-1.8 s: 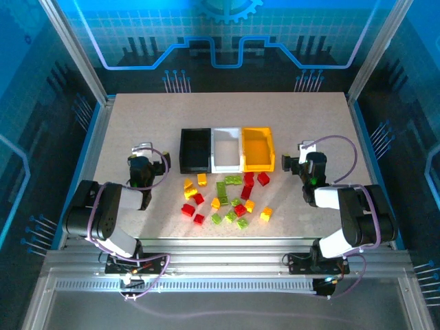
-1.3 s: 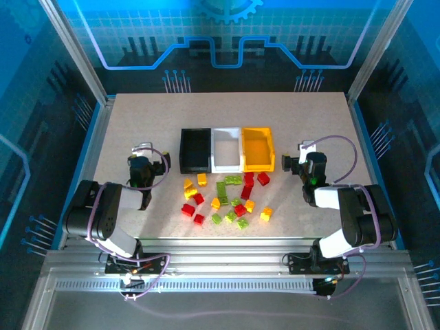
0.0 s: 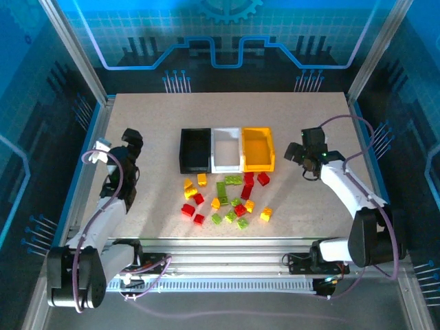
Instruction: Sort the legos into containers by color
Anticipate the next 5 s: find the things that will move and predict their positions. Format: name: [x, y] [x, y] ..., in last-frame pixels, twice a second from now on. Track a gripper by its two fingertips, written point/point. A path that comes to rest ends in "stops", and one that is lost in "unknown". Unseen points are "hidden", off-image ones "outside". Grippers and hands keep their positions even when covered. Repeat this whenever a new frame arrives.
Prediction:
yellow lego brick: [266, 214] [266, 214] [266, 214] [266, 214] hidden hidden [223, 149] stops
red lego brick: [188, 210] [188, 210] [188, 210] [188, 210] [188, 210] [188, 210] [188, 210] [188, 210] hidden hidden [195, 153]
robot's left gripper: [119, 151]/[129, 131] [171, 152]/[187, 140] [177, 181]/[194, 171] [176, 182]/[193, 172] [169, 184]/[187, 173] [167, 187]/[185, 177] [173, 188]/[190, 182] [181, 206]/[196, 206] [182, 210]/[193, 210] [181, 166]/[192, 164] [186, 150]/[196, 147]
robot's right gripper: [293, 153]/[314, 162] [269, 197]/[288, 201] [262, 210]/[279, 213] [265, 211]/[273, 212] [230, 157]/[238, 157] [216, 150]/[230, 148] [224, 150]/[243, 149] [239, 168]/[258, 167] [243, 164]/[262, 165] [247, 164]/[266, 166] [249, 171]/[268, 173]

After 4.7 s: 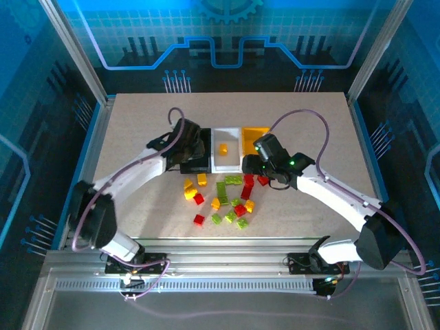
green lego brick: [216, 219] [216, 219] [216, 219] hidden hidden hidden hidden hidden [254, 151] stops
robot's left gripper: [187, 150]/[198, 148] [185, 148]/[200, 144] [181, 143]/[203, 135] [159, 165]/[181, 157] [158, 168]/[181, 160] [164, 172]/[186, 164] [168, 179]/[190, 170] [172, 180]/[193, 172] [174, 183]/[194, 175] stops
robot's right gripper: [248, 164]/[267, 166] [246, 175]/[265, 176] [219, 209]/[232, 202] [212, 223]/[221, 216] [214, 219]/[218, 216] [251, 159]/[256, 158] [257, 151]/[265, 152] [244, 151]/[268, 152] [240, 216]/[257, 209] [239, 227]/[251, 221] [238, 221]/[246, 217]

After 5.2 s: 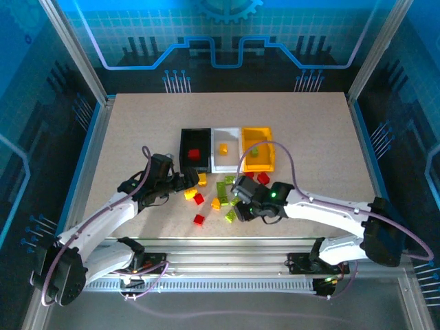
long yellow lego brick: [190, 192] [190, 192] [190, 192] [190, 194] hidden hidden hidden [230, 156] [226, 152] stops
robot's left gripper: [175, 185]/[195, 177] [179, 183]/[199, 175] [187, 187]/[206, 182] [183, 192]/[202, 189] [185, 192]/[196, 190] [191, 178]/[202, 176] [221, 144]/[232, 143] [221, 144]/[239, 143] [209, 165]/[232, 164] [198, 176]/[221, 175] [194, 178]/[217, 176]
robot's right gripper: [240, 211]/[248, 207] [254, 152]/[262, 152] [247, 146]/[264, 147] [244, 151]/[262, 152] [245, 152]/[263, 152] [249, 158]/[267, 158] [257, 168]/[276, 169] [258, 176]/[278, 177] [242, 201]/[260, 198] [245, 202]/[260, 204] [256, 203]/[263, 204]

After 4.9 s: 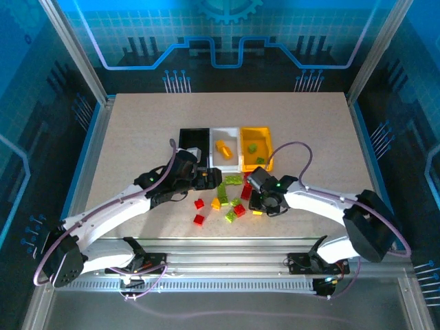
yellow lego brick: [257, 210] [243, 191] [229, 172] [221, 161] stops
red lego brick: [199, 204] [199, 204] [199, 204] [199, 204] hidden hidden hidden [201, 147] [201, 144] stops
robot's left gripper: [195, 178]/[218, 176] [185, 185]/[208, 183] [173, 187]/[196, 183] [182, 190]/[202, 188] [190, 202]/[204, 203] [192, 195]/[200, 195] [186, 145]/[194, 143] [186, 144]/[204, 140] [194, 151]/[217, 147] [181, 181]/[203, 177] [178, 182]/[200, 177]
robot's right gripper: [254, 205]/[262, 206] [233, 158]/[241, 158] [222, 148]/[231, 147] [221, 146]/[240, 145] [233, 163]/[252, 163] [236, 160]/[255, 160] [241, 164]/[261, 165] [249, 175]/[270, 176] [259, 177]/[278, 182] [259, 171]/[275, 179] [264, 178]/[277, 184]

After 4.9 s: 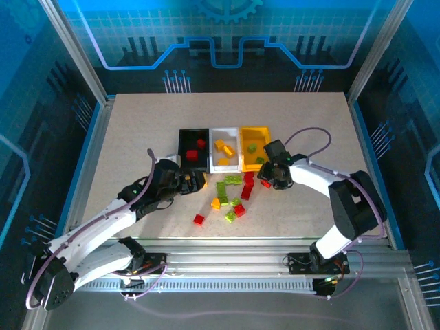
red lego brick: [266, 181] [269, 185] hidden hidden [194, 148] [194, 148] [194, 148] [194, 148] hidden hidden hidden
yellow lego brick: [215, 204] [215, 204] [215, 204] [215, 204] [215, 204] hidden hidden hidden hidden [233, 159] [233, 160]
robot's left gripper: [179, 182]/[201, 177] [177, 182]/[199, 177] [167, 185]/[190, 178] [165, 189]/[188, 183] [173, 197]/[195, 194] [201, 204]/[219, 208] [205, 202]/[218, 206] [207, 198]/[215, 200] [220, 151]/[227, 151] [222, 149]/[235, 150] [213, 151]/[236, 149]
robot's right gripper: [263, 176]/[275, 182] [265, 181]/[275, 185] [239, 163]/[249, 164] [188, 148]/[198, 146] [185, 150]/[202, 148] [226, 155]/[245, 156] [237, 159]/[256, 160] [239, 159]/[258, 160] [249, 166]/[268, 168] [251, 182]/[270, 184] [235, 206]/[254, 202]

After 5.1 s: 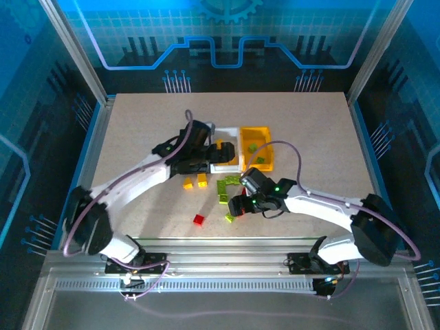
red lego brick: [239, 210] [239, 210] hidden hidden hidden [201, 160] stops
yellow lego brick: [188, 184] [188, 184] [188, 184] [188, 184] hidden hidden hidden hidden hidden [226, 154] [225, 156]
robot's left gripper: [208, 154]/[231, 152] [180, 187]/[202, 184] [170, 192]/[193, 187] [167, 195]/[190, 190] [171, 198]/[194, 194] [183, 192]/[199, 190] [179, 184]/[194, 181] [184, 181]/[192, 179] [211, 154]/[219, 154] [224, 147]/[233, 147] [218, 147]/[240, 144]
robot's right gripper: [233, 209]/[252, 205] [235, 209]/[245, 207] [221, 185]/[228, 183] [188, 150]/[196, 149] [183, 147]/[200, 145] [206, 149]/[224, 147] [220, 151]/[238, 151] [225, 150]/[243, 150] [245, 164]/[263, 166] [254, 176]/[272, 179] [251, 182]/[270, 185]

